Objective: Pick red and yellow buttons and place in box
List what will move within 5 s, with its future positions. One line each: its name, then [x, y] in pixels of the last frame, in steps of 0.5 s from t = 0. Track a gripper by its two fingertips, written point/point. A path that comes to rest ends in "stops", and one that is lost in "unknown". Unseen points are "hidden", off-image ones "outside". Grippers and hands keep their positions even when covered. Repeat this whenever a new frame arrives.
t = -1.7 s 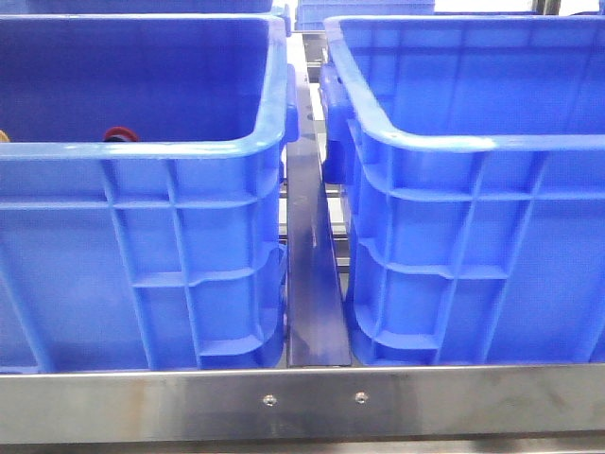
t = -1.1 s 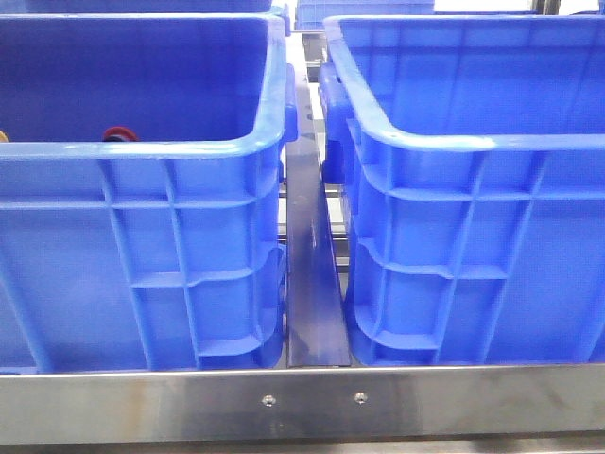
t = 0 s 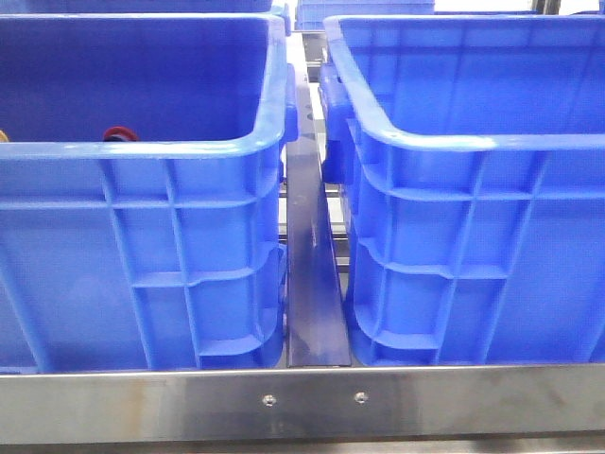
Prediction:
red push button: [118, 144] [118, 144] [118, 144] hidden hidden [106, 118] [66, 34] hidden hidden hidden hidden
left gripper: outside outside [6, 76]/[57, 66] [38, 128]/[106, 119] [67, 157]/[130, 150] [75, 137]/[108, 129] [26, 70]/[62, 55] outside outside outside outside

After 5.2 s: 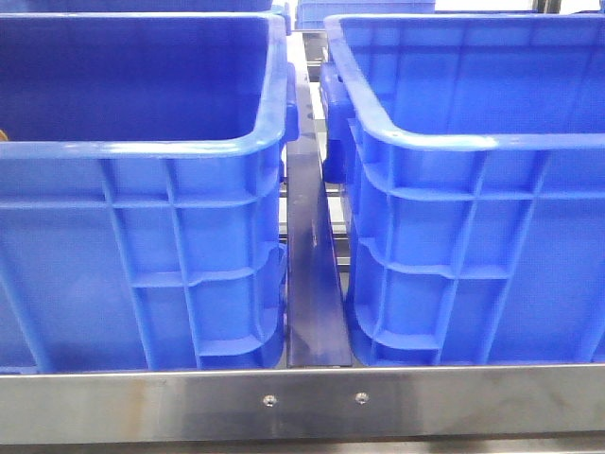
red push button: hidden hidden hidden hidden hidden hidden [543, 57] [509, 114] hidden hidden hidden
right gripper: outside outside outside outside outside outside [535, 28]/[565, 32] [496, 101]/[527, 103] [484, 134]/[522, 136] [497, 118]/[538, 116] [522, 78]/[561, 71]

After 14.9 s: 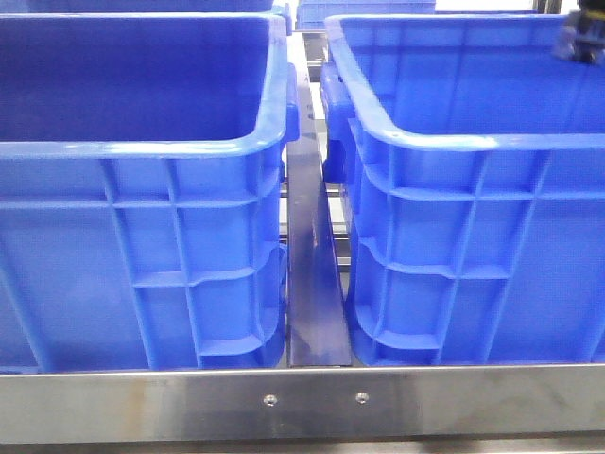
yellow push button: [585, 31] [554, 125] [529, 135] [529, 140] [529, 145] hidden hidden hidden hidden hidden hidden
right gripper: [582, 4]/[603, 8] [534, 100]/[567, 98] [509, 113]/[541, 111] [509, 118]/[542, 116] [510, 124]/[542, 122] [525, 129]/[562, 126] [550, 68]/[590, 61] outside outside outside outside

